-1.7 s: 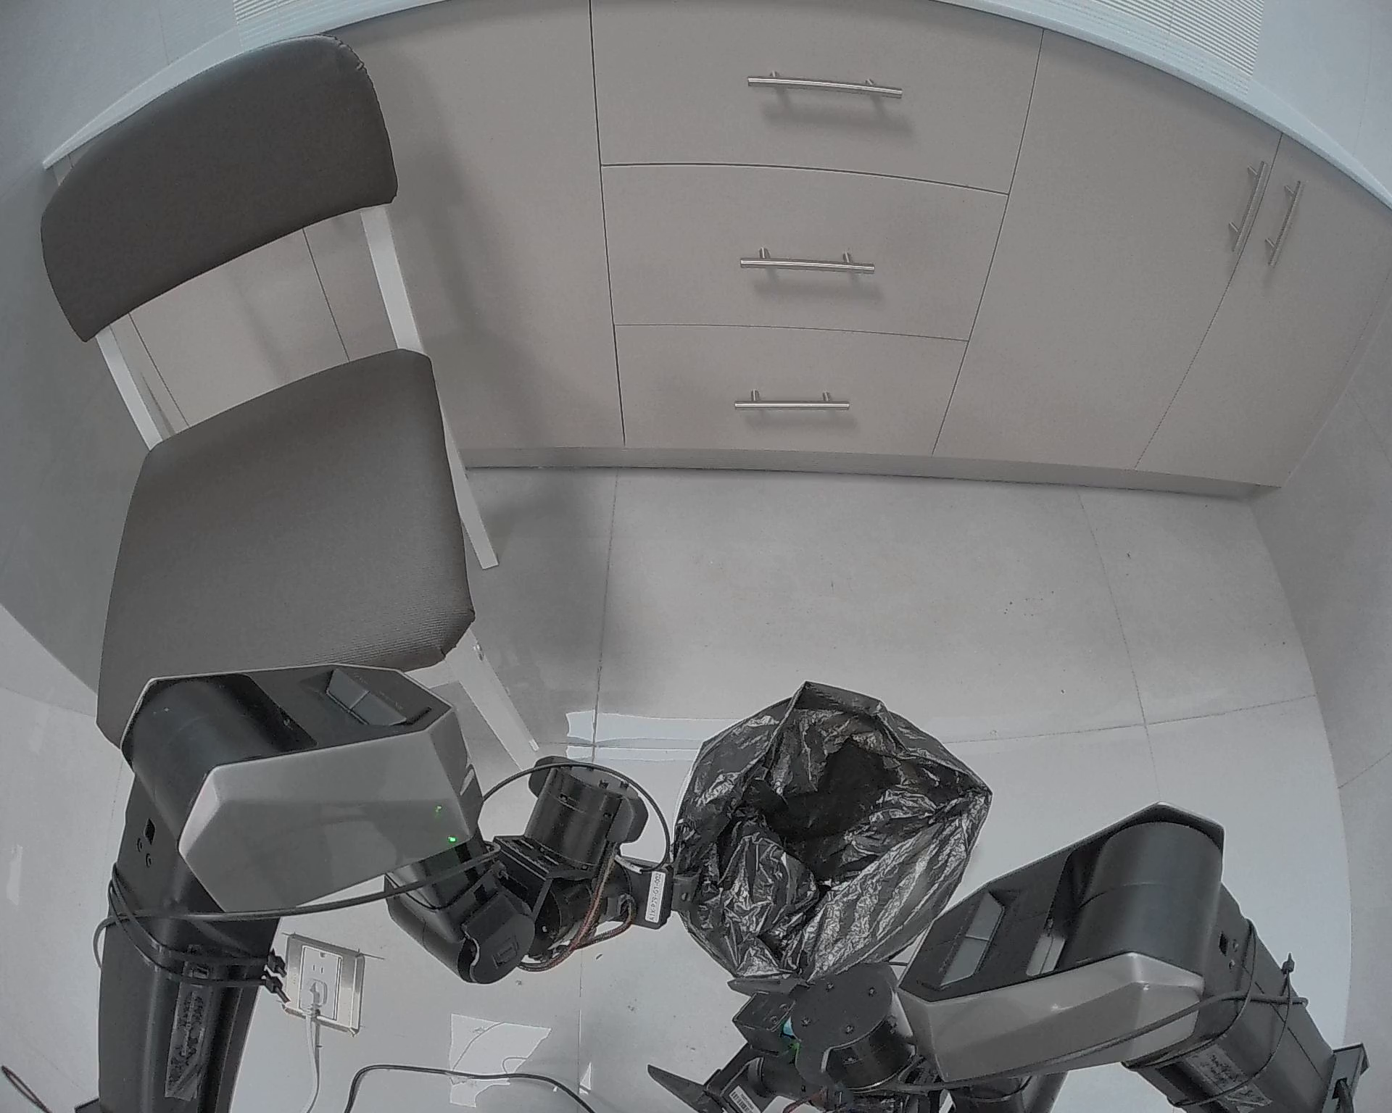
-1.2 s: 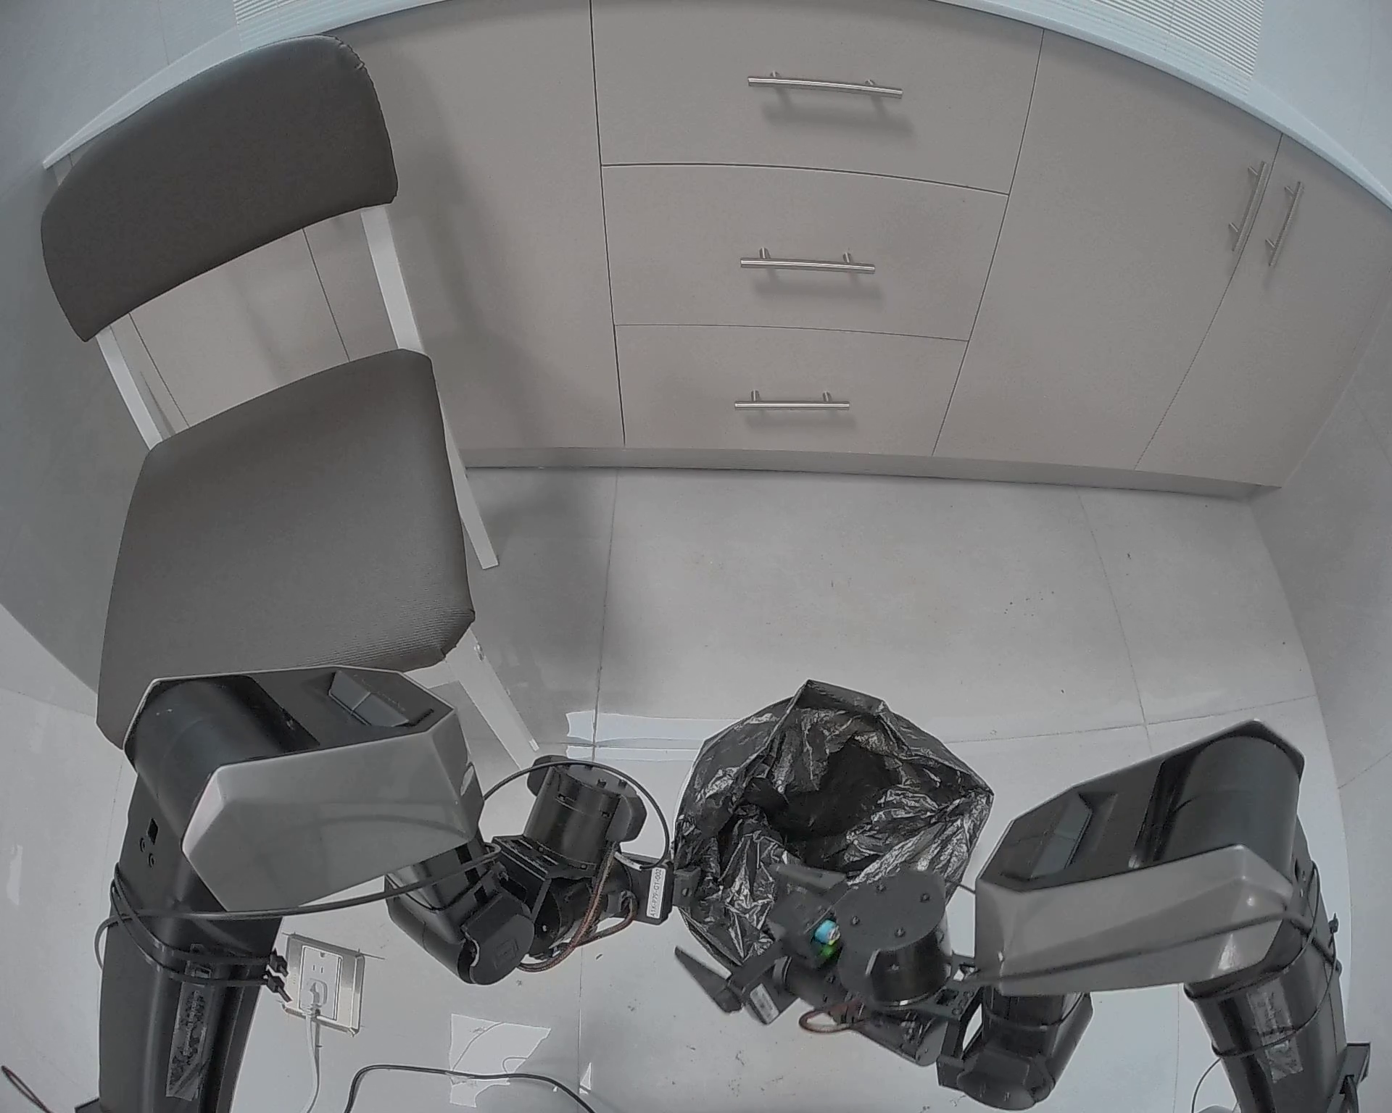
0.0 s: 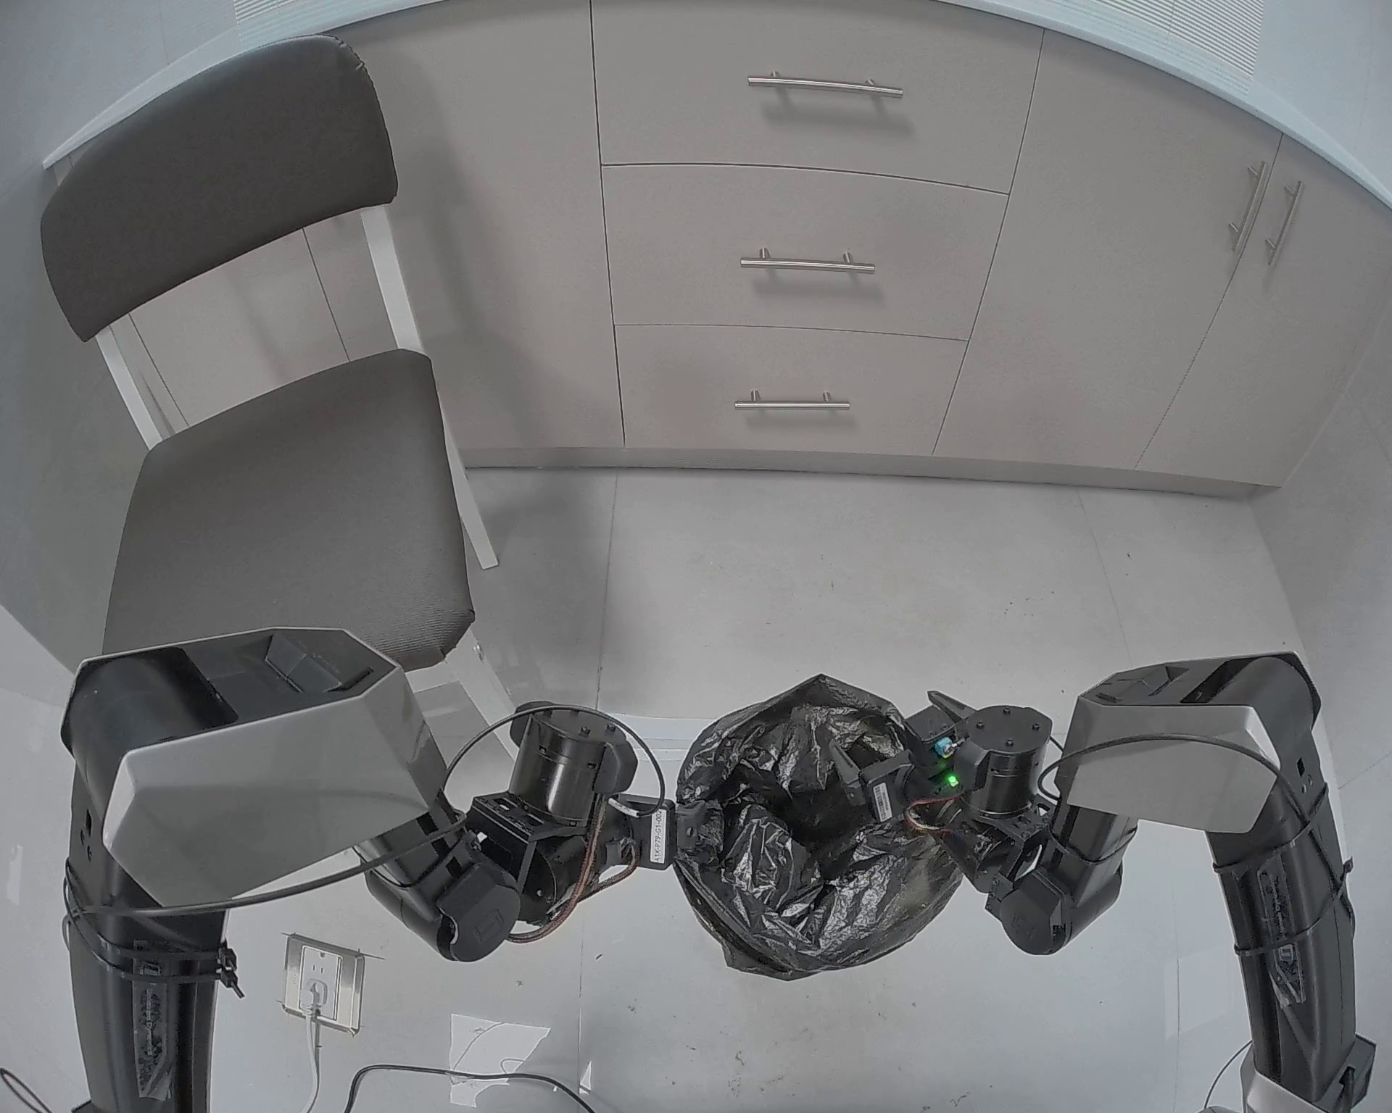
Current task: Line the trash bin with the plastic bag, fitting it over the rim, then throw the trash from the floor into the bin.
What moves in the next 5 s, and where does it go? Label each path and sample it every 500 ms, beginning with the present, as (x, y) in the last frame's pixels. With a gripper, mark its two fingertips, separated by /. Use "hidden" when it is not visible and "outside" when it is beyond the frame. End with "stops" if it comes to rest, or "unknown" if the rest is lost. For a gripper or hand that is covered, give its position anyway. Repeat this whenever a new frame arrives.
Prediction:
robot's left gripper: (590, 794)/(696, 808) (592, 788)/(698, 803) (577, 768)/(679, 783) (576, 777)/(678, 792) (576, 777)/(678, 792) (577, 781)/(678, 797) (579, 783)/(680, 798) (587, 769)/(688, 784) (590, 735)/(690, 745) (594, 726)/(696, 721) (590, 718)/(693, 715)
robot's right gripper: (843, 740)/(934, 696) (845, 739)/(936, 695) (841, 747)/(932, 702) (729, 891)/(820, 822) (678, 938)/(767, 864) (655, 932)/(740, 863) (638, 967)/(719, 894) (632, 988)/(711, 912) stops

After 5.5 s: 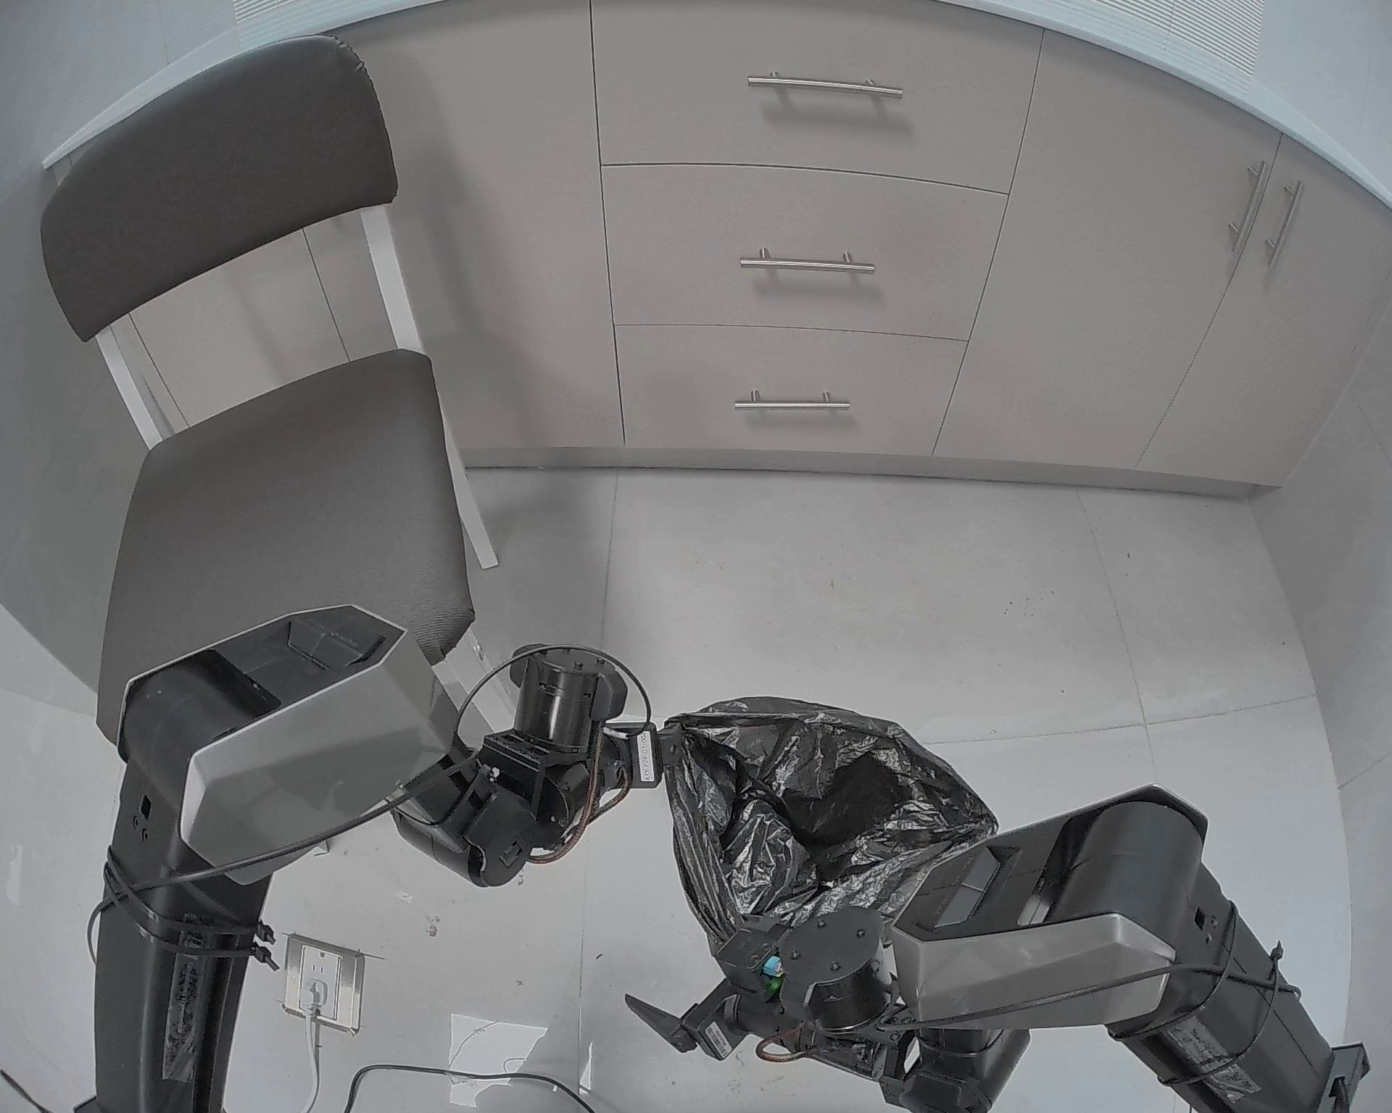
robot's left gripper: (573, 733)/(672, 731) (572, 754)/(670, 758) (578, 770)/(675, 776) stops
robot's right gripper: (634, 993)/(713, 918) (632, 1004)/(710, 927) (635, 1017)/(711, 939) (634, 1001)/(717, 926) (626, 962)/(715, 889) (597, 987)/(681, 910) (607, 1031)/(688, 954) (628, 954)/(723, 881) (749, 759)/(847, 708) (796, 724)/(890, 679) (817, 705)/(909, 666)

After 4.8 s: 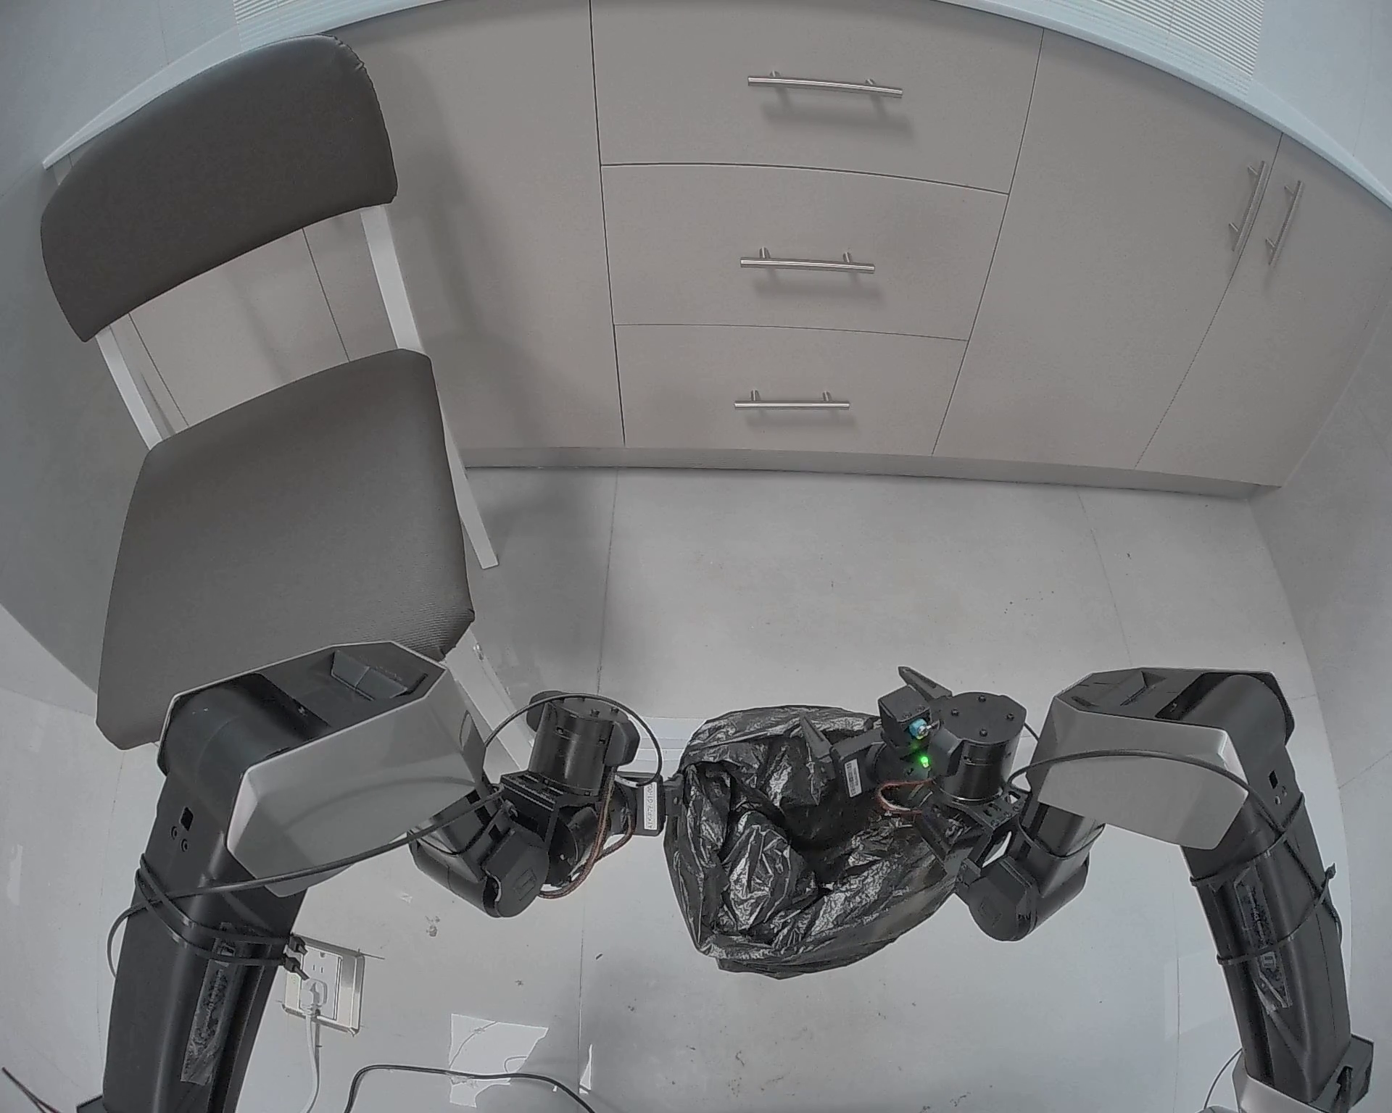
robot's right gripper: (811, 712)/(903, 671) (818, 709)/(909, 670) (805, 730)/(897, 686) (818, 710)/(910, 671) (811, 758)/(899, 704) (820, 735)/(908, 684) (834, 714)/(921, 668) (842, 702)/(929, 660) (852, 698)/(938, 659) (858, 701)/(942, 663) (845, 733)/(931, 691)

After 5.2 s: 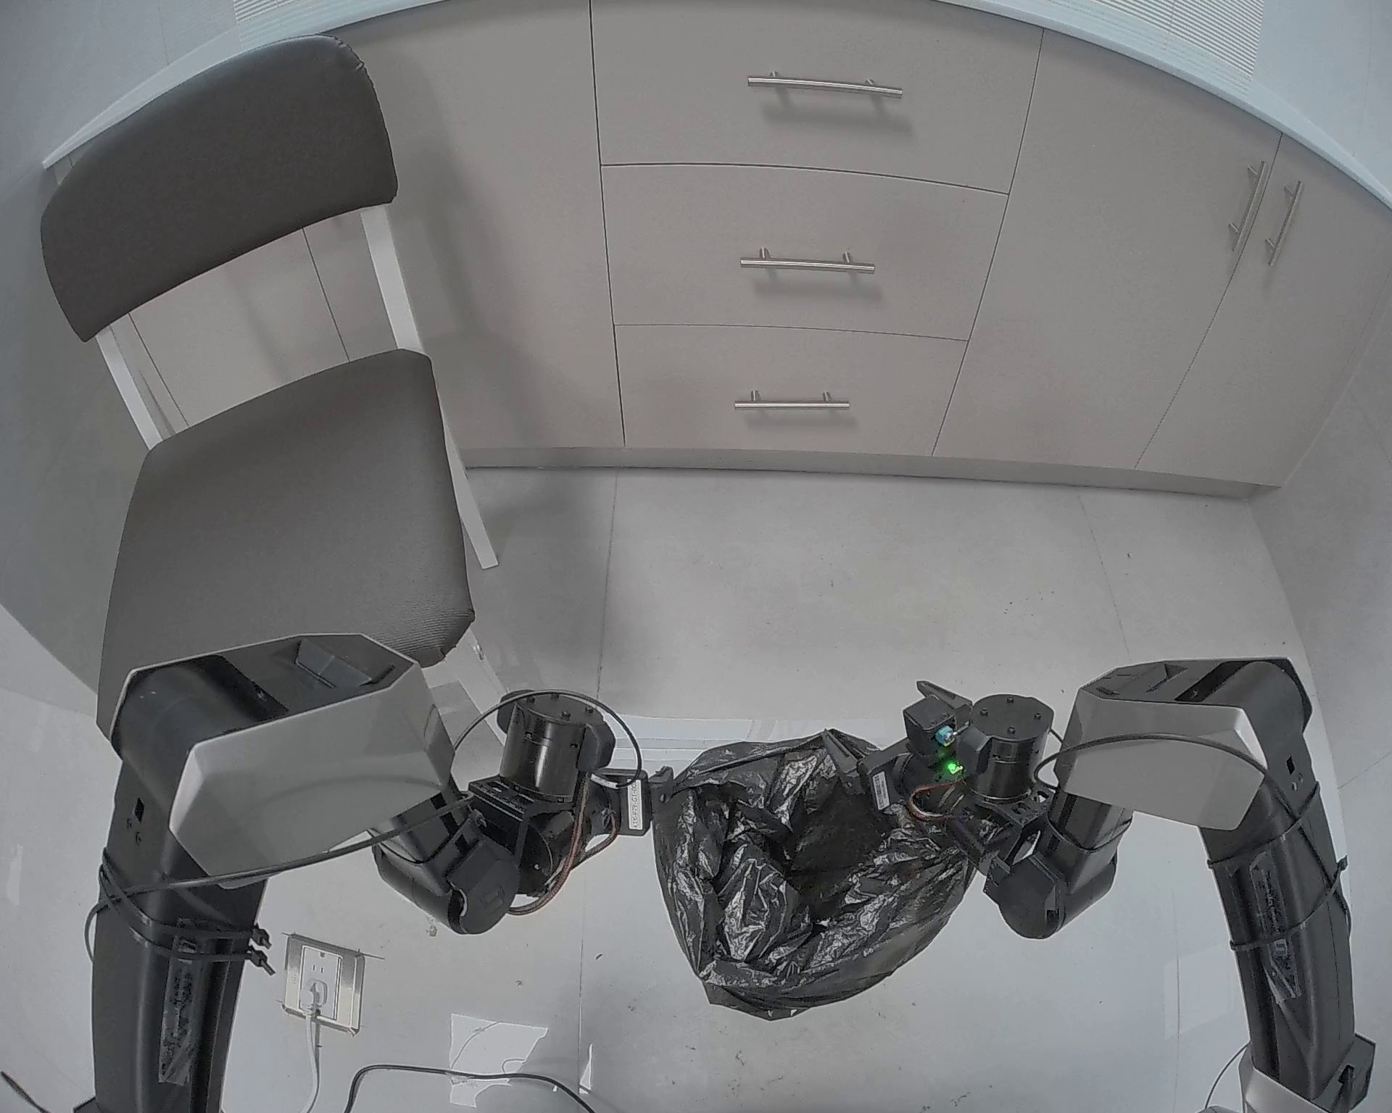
black plastic bag: (811, 869) (811, 869) (811, 869) (813, 863) (822, 829) (829, 806) stops
trash bin: (809, 874) (809, 874) (809, 874) (811, 867) (819, 833) (824, 811) stops
robot's left gripper: (562, 770)/(663, 775) (558, 764)/(659, 768) (557, 775)/(658, 780) (558, 778)/(659, 783) (559, 778)/(659, 783) (586, 787)/(691, 796) (613, 807)/(723, 835) (629, 828)/(732, 863) (628, 805)/(730, 839) (607, 814)/(709, 849) (625, 810)/(702, 834)
robot's right gripper: (833, 732)/(921, 686) (826, 758)/(912, 703) (823, 800)/(902, 743) (838, 781)/(917, 732) (859, 728)/(944, 688) (858, 730)/(944, 689) (862, 773)/(954, 735) (875, 752)/(968, 718) stops

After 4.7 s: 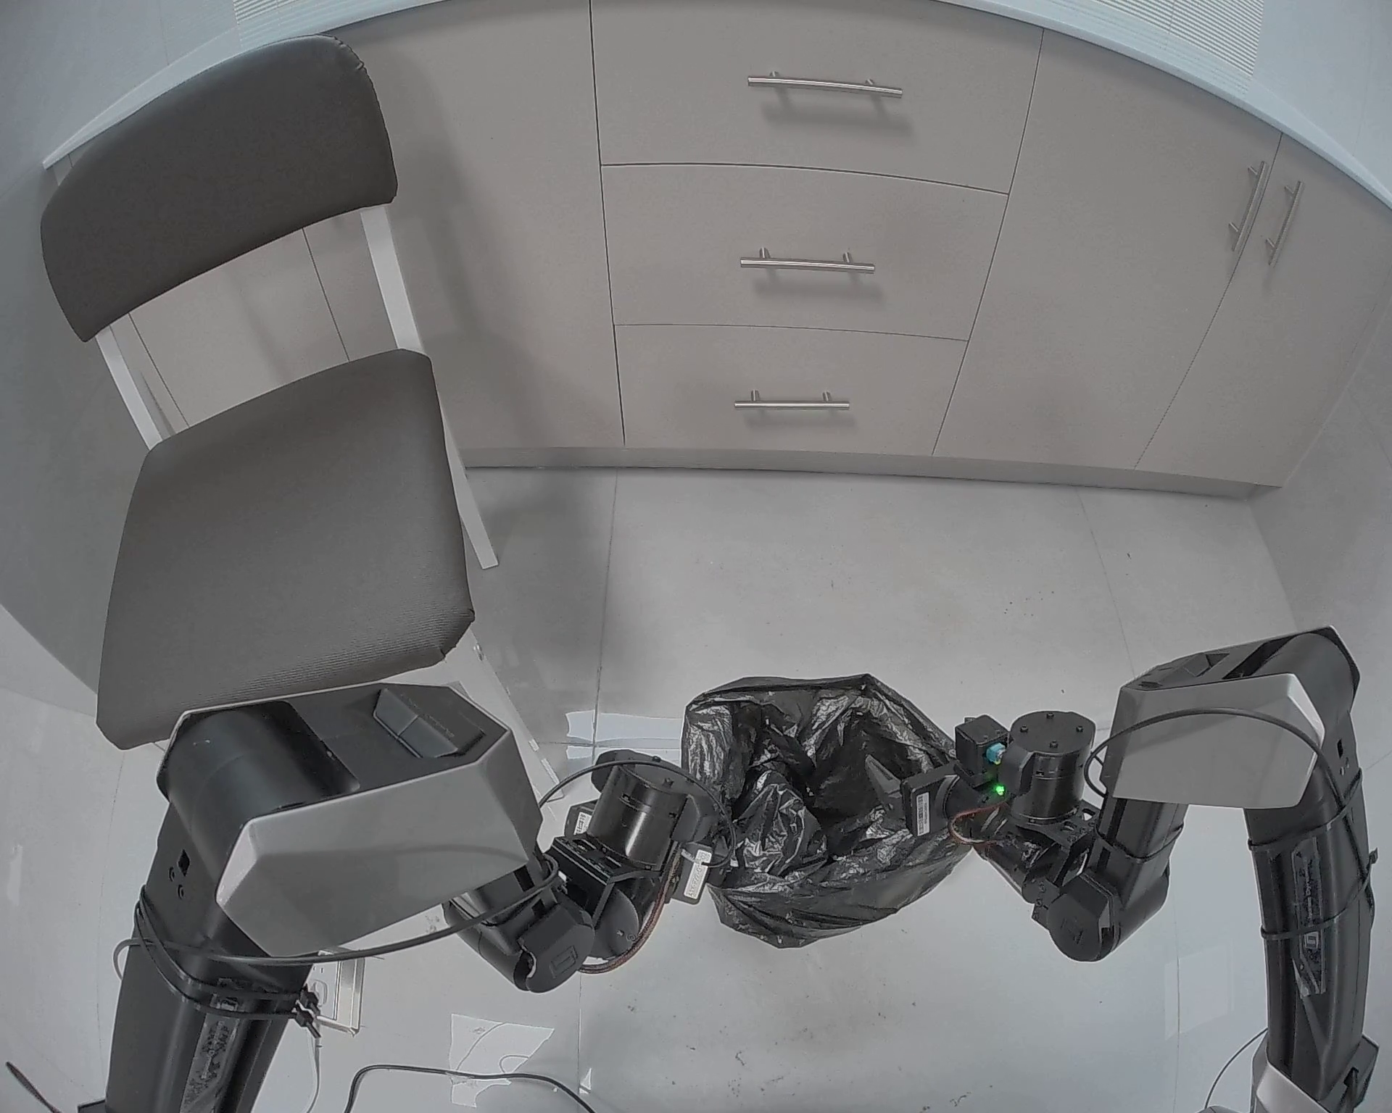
black plastic bag: (829, 806) (822, 808) (817, 809) (818, 810) (837, 811) (856, 810) stops
trash bin: (824, 811) (820, 812) (816, 813) (818, 814) (835, 815) (851, 814) stops
robot's left gripper: (608, 807)/(712, 839) (658, 820)/(669, 823) (657, 822)/(662, 823) (661, 831)/(665, 832) (677, 845)/(683, 846) (632, 845)/(733, 855) (630, 856)/(737, 862) (649, 864)/(756, 869) (612, 834)/(716, 828) (607, 830)/(710, 822) (610, 825)/(712, 815)
robot's right gripper: (877, 757)/(969, 722) (876, 756)/(968, 721) (876, 761)/(968, 725) (875, 764)/(967, 727) (875, 767)/(966, 730) (875, 769)/(966, 732) (876, 768)/(967, 732) (866, 788)/(957, 749) (801, 919)/(890, 855) (770, 958)/(855, 888) (767, 982)/(848, 910)

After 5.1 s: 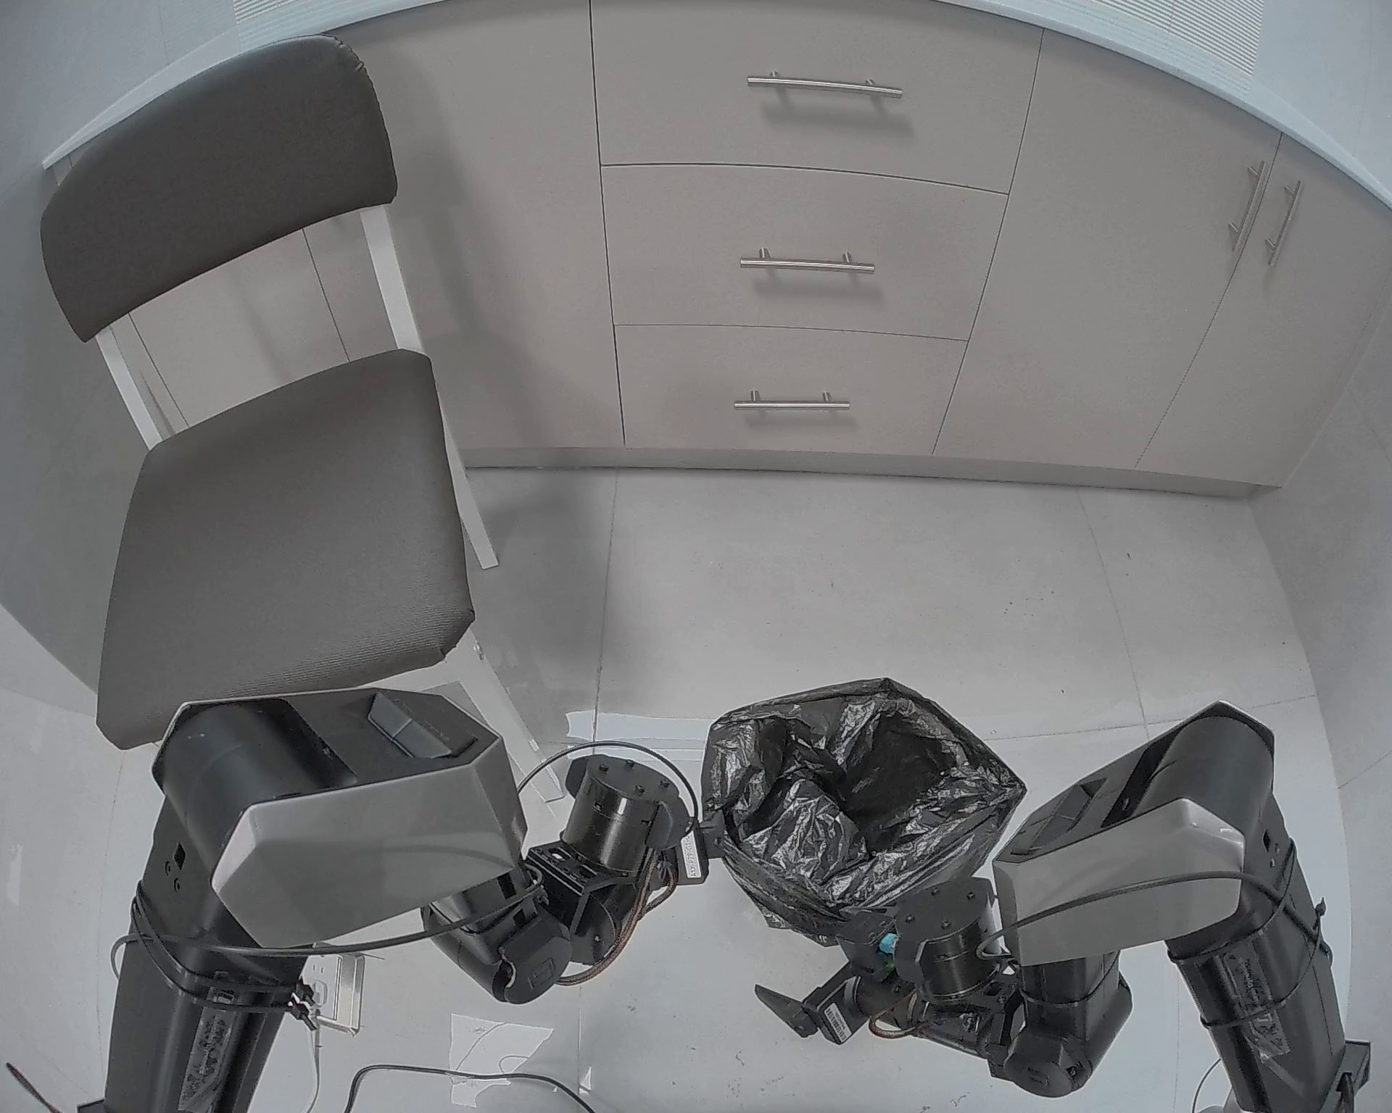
robot's right gripper: (765, 985)/(846, 913) (754, 1012)/(831, 939) (743, 1015)/(817, 948) (750, 1003)/(827, 936) (748, 948)/(833, 887) (701, 910)/(786, 858) (679, 951)/(761, 893) (677, 1008)/(754, 943) (710, 996)/(790, 933) (751, 955)/(834, 902) (760, 918)/(846, 865)

